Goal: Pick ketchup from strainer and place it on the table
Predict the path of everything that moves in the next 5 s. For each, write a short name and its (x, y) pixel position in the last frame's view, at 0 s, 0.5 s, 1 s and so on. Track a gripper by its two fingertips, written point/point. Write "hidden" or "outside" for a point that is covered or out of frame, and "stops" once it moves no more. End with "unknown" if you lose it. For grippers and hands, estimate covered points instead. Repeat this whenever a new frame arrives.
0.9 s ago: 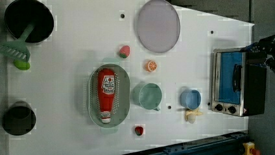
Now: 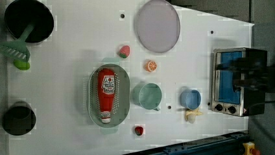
red ketchup bottle: (107, 93) (107, 93) (107, 93) (107, 93) (106, 93) (109, 92) (119, 90) (134, 82) (169, 58) (205, 47) (218, 51)
robot gripper: (217, 67)/(233, 82) (176, 79)/(191, 89) (135, 91)/(148, 97) (99, 101)/(111, 102) (97, 97)/(113, 98) (99, 95)/(114, 96) (108, 91)/(122, 93) (121, 80)/(137, 83) (157, 56)/(171, 59) (194, 46)/(207, 49) (207, 50)/(220, 53)

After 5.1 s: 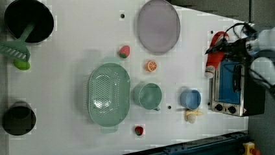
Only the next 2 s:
red ketchup bottle: (216, 53) (198, 66) (181, 80) (177, 82) (175, 83)
robot gripper: (206, 52)/(219, 55) (188, 65)/(202, 68) (175, 77)/(188, 79) (193, 59)/(207, 66) (202, 50)/(217, 59)

